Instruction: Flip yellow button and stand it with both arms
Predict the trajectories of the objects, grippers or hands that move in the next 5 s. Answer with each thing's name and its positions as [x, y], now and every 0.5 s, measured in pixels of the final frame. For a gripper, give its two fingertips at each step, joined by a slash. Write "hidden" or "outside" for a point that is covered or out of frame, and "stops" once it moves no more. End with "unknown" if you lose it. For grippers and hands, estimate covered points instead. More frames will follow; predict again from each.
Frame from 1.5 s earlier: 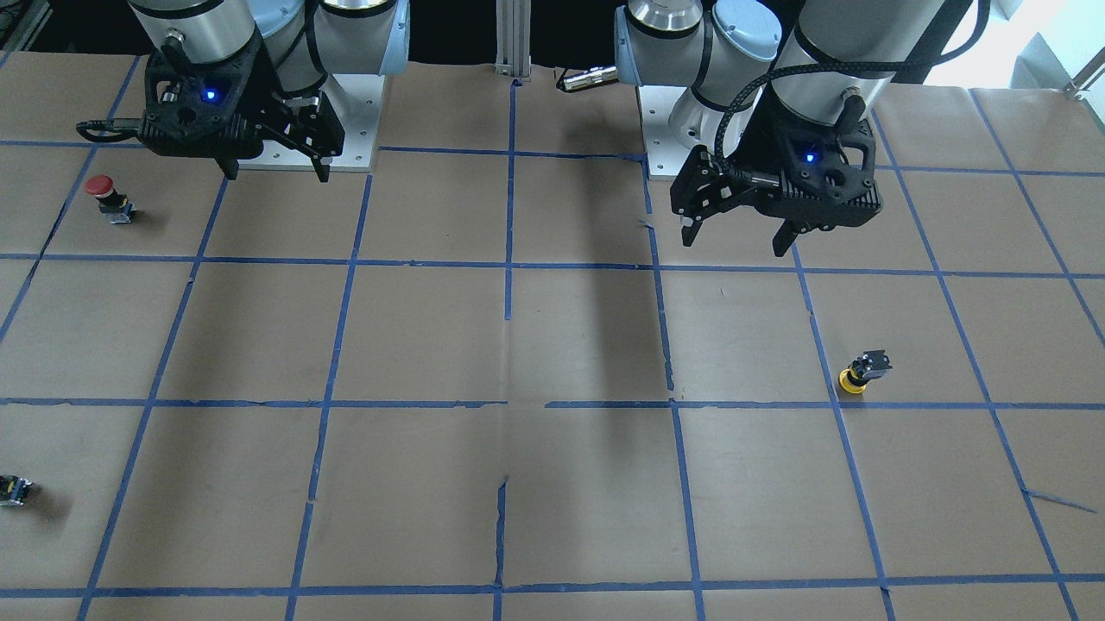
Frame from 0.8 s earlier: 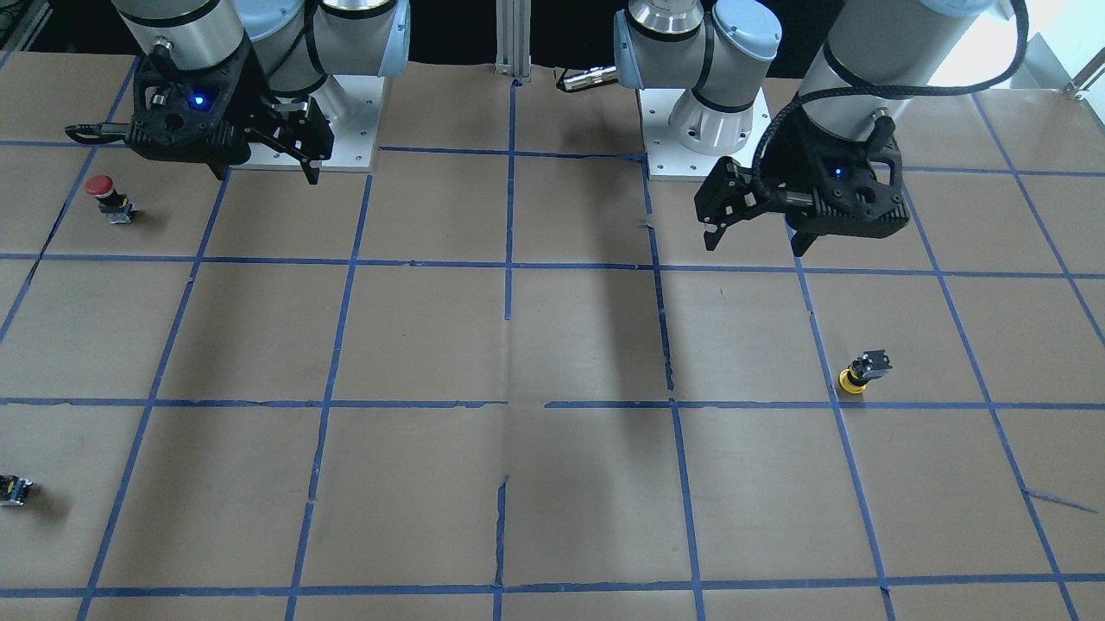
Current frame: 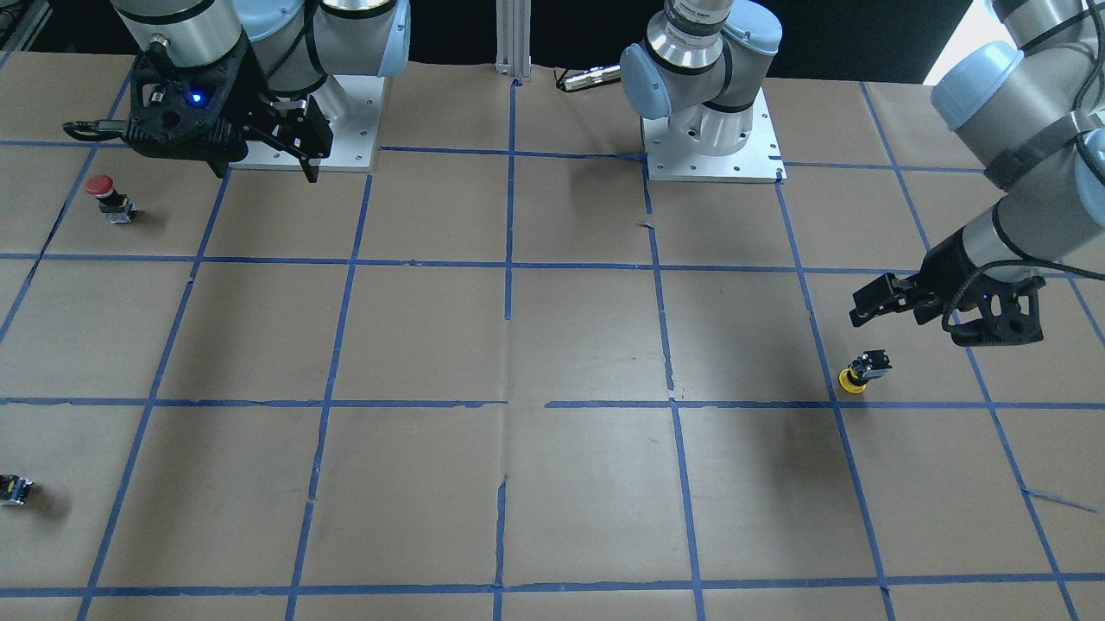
yellow push button: [863, 371] [863, 371] [860, 371] [773, 370] [686, 366] [599, 321] [516, 276] [470, 226] [425, 177] [406, 157] [406, 157]
robot's left gripper: [911, 317]/[852, 319] [909, 353]/[852, 355] [891, 358]/[856, 360] [845, 371]/[822, 368] [708, 358]/[692, 348] [610, 325]/[606, 310] [533, 276]/[536, 252] [464, 213]/[470, 182] [432, 176]/[439, 142] stops
robot's right gripper: [310, 177]/[227, 172] [311, 175]/[229, 171] [311, 174]/[228, 170] [309, 173]/[227, 169] [325, 176]/[249, 164] [358, 185]/[311, 159] [385, 182]/[363, 150] [395, 185]/[386, 151] [384, 190]/[384, 154] [371, 192]/[374, 151] [370, 177]/[375, 138]

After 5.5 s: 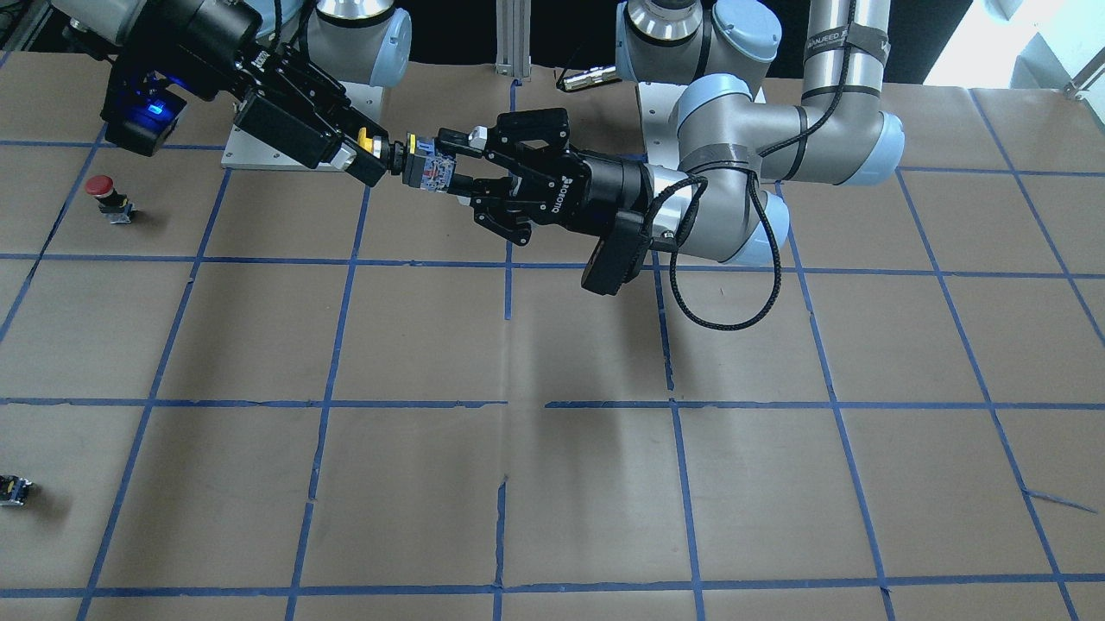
yellow push button: [406, 157] [406, 157] [384, 168] [320, 195] [228, 221] [142, 228] [83, 246] [54, 266] [41, 285] [48, 301] [59, 310]
robot's left gripper: [426, 174]/[433, 139] [426, 175]/[433, 139] [436, 197]/[442, 124] [468, 247]/[429, 191] [573, 280]/[509, 258] [687, 276]/[611, 272] [716, 258]/[635, 252] [746, 246]/[665, 239] [772, 251]/[690, 247] stops
robot's right gripper: [377, 175]/[381, 141] [386, 169]/[388, 151] [379, 172]/[381, 155] [300, 204]/[300, 191] [228, 226]/[207, 222] [155, 225]/[124, 233] [97, 238]/[66, 255] [61, 244]/[33, 265] [52, 282]/[27, 305] [57, 291]/[34, 313] [70, 297]/[50, 319]

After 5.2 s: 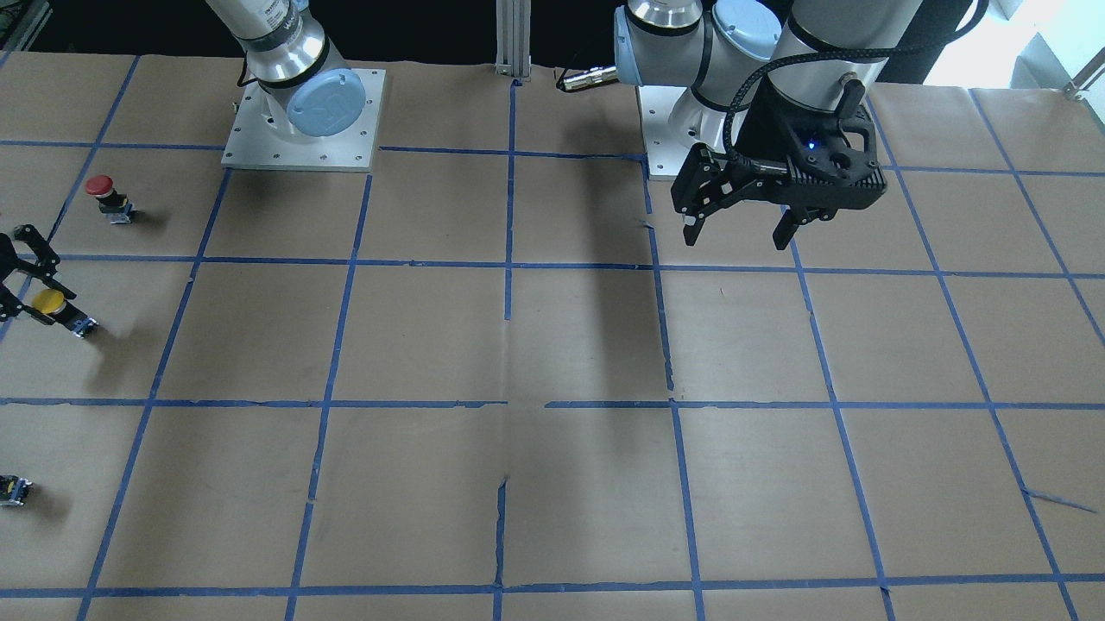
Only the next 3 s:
robot's right gripper: [72, 298]/[52, 321] [78, 280]/[34, 328] [49, 253]/outside [75, 202]/outside [191, 148]/[119, 141] [270, 156]/[198, 139] [308, 188]/[229, 173]

